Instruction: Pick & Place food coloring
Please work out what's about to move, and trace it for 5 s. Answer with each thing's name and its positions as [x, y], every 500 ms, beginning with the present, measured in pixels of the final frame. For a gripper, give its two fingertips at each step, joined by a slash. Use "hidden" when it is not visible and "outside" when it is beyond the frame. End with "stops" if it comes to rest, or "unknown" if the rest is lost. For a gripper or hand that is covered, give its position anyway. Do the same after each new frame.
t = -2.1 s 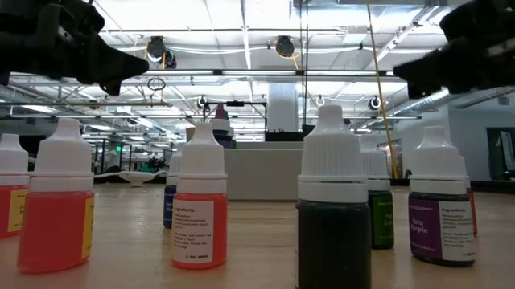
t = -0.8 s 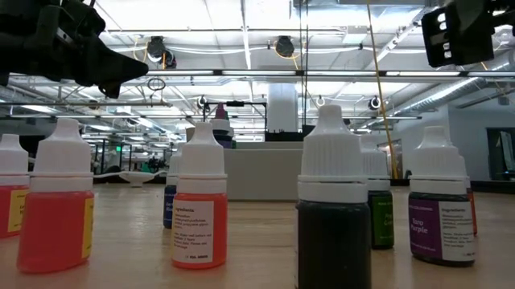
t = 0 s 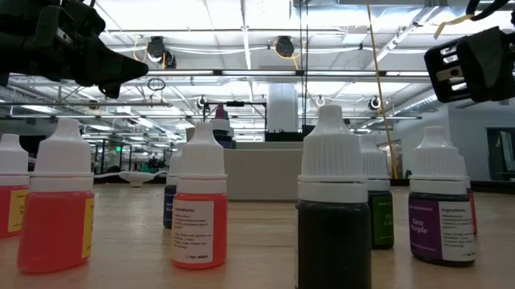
large black-capped dye bottle: hidden hidden [413, 48] [347, 45] [292, 66] [272, 103] [255, 134] [253, 143] [252, 148] stops
robot's right gripper: outside/[491, 68] outside outside/[450, 9] outside [273, 47]/[274, 52] [259, 90]/[262, 94] [257, 113]/[259, 115] [253, 129]/[255, 130] [250, 124]/[253, 126] [263, 65]/[264, 72] outside

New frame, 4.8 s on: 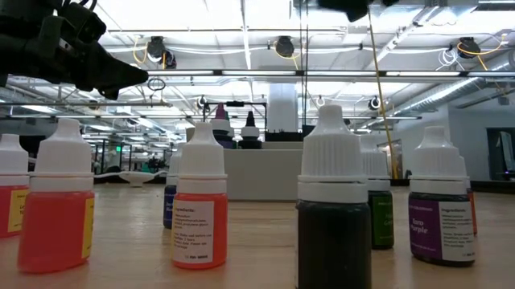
robot's right gripper: outside/[321, 2] [377, 2]/[376, 3] [404, 30]/[404, 30] [412, 22]/[412, 23] [419, 19]/[419, 19] outside outside outside outside outside outside

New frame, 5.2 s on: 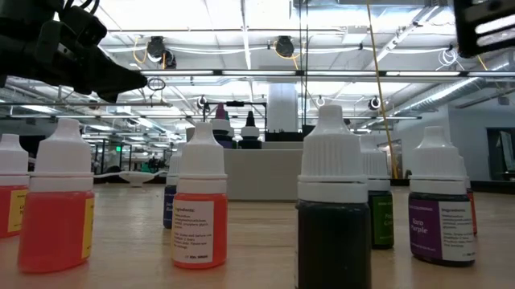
large blue dye bottle: hidden [418, 39] [384, 61] [377, 84] [374, 41] [329, 75] [283, 109] [247, 139] [248, 145] [247, 141] [246, 140]
robot's right gripper: outside outside [376, 26]/[365, 34] [371, 52]/[365, 57] outside/[360, 10] [276, 40]/[275, 47] [250, 95]/[252, 99] [243, 117]/[246, 120] [247, 125]/[249, 128] [246, 125]/[249, 127] [243, 118]/[247, 121]

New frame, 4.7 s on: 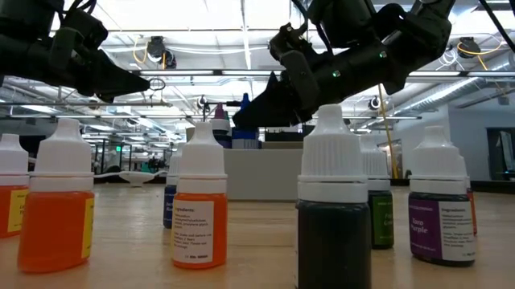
robot's left gripper: [153, 84]/[152, 83] [152, 84]/[152, 84] [152, 87]/[151, 87] [152, 87]/[151, 86] [153, 84]/[153, 83] [176, 59]/[176, 58] [225, 52]/[224, 51] [255, 57]/[246, 29] [193, 135]/[164, 115] [205, 175]/[179, 167] [204, 191]/[175, 188]
robot's right gripper: [242, 115]/[245, 119] [242, 108]/[246, 112] [293, 54]/[291, 61] [382, 12]/[381, 13] [392, 35]/[392, 35] [392, 42]/[392, 42] stops

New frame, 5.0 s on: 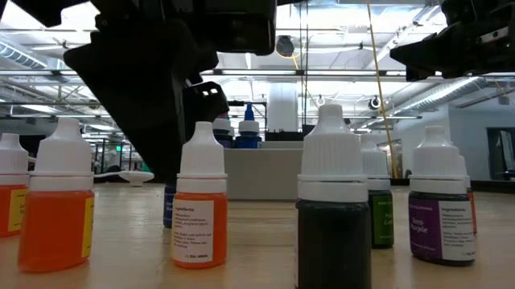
small navy dye bottle: [179, 188] [179, 188] [163, 149] [203, 0] [235, 27] [267, 54] [291, 92] [296, 136] hidden hidden hidden
robot's left gripper: [204, 191]/[175, 188] [199, 191]/[177, 187] [180, 142]/[168, 137] outside [175, 64]/[172, 58] [241, 56]/[242, 51] [308, 99]/[311, 97] [302, 153]/[304, 153] [307, 171]/[310, 172] [307, 180]/[310, 182] [304, 130]/[311, 128]

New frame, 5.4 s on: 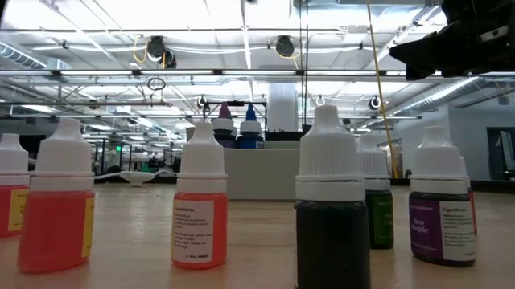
small red dye bottle: [457, 191] [457, 191] [457, 191] [457, 191] [457, 191] [457, 191] [457, 191] [457, 191] [452, 165] [438, 101] [421, 66]
robot's left gripper: outside [174, 24]/[173, 22] [144, 57]/[144, 56] [142, 73]/[141, 72] stops
robot's right gripper: [392, 42]/[392, 42] [391, 44]/[391, 44] [391, 46]/[391, 46] [378, 42]/[378, 42] [401, 25]/[400, 25] [458, 43]/[398, 63] [472, 96]/[408, 109] [459, 134]/[404, 139] [453, 146]/[406, 149] [430, 124]/[417, 126] outside/[400, 5]

